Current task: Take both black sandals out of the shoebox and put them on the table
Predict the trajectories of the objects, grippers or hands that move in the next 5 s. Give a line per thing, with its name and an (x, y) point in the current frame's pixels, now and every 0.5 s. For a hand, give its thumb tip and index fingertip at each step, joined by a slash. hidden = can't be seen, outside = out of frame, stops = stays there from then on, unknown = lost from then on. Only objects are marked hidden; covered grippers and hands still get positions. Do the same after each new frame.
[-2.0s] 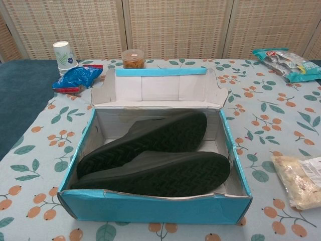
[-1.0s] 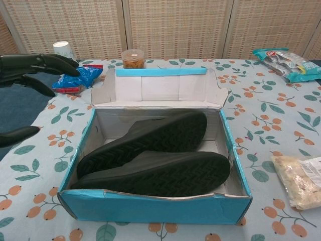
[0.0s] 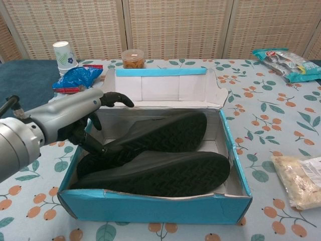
black sandal: (145, 142) (145, 142) (144, 145) (145, 149) (146, 148) (148, 132) (115, 78) (37, 25) (6, 44) (13, 89) (20, 111)
black sandal: (156, 176) (156, 176) (157, 177) (161, 180) (163, 182) (166, 184) (167, 179) stops
turquoise shoebox: (156, 150) (156, 150) (155, 150) (159, 154) (160, 155) (162, 153) (162, 147) stops
five-fingered robot hand: (122, 148)/(133, 106) (133, 154)/(138, 121) (132, 159)/(138, 131) (136, 157)/(140, 135) (140, 150)/(144, 130) (145, 128)/(157, 106) (111, 64)/(123, 48) (31, 3)/(43, 0) outside (0, 114)/(19, 88) (6, 135)/(26, 97)

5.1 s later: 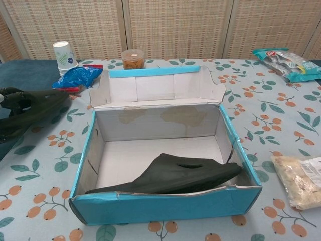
black sandal: (21, 114) (36, 119) (37, 120) (39, 136) stops
black sandal: (167, 179) (167, 179) (167, 179) (167, 179) (167, 179) (167, 179) (167, 179) (166, 180) (162, 181) (163, 168) (159, 134)
five-fingered robot hand: (7, 140)/(28, 99) (16, 139)/(36, 97) (2, 127)/(26, 86) (20, 130)/(48, 87) (75, 137)/(115, 79) (152, 160)/(174, 105) (188, 185)/(205, 129) (192, 193)/(208, 141) (178, 194)/(194, 154) (175, 177)/(190, 140) (167, 137)/(181, 96)

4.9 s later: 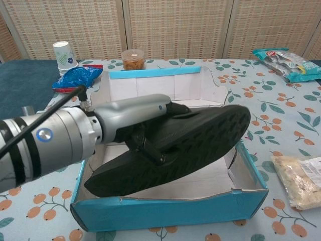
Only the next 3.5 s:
black sandal: (169, 151) (120, 65) (30, 50) (11, 60) (9, 81) (13, 98) (16, 111) (14, 115)
five-fingered robot hand: (178, 155)/(193, 115) (122, 64)/(131, 19) (28, 50)/(35, 9) (5, 71)/(14, 38) (0, 94)/(4, 61) (4, 112)/(15, 80) (5, 125)/(21, 85) (0, 126)/(20, 78)

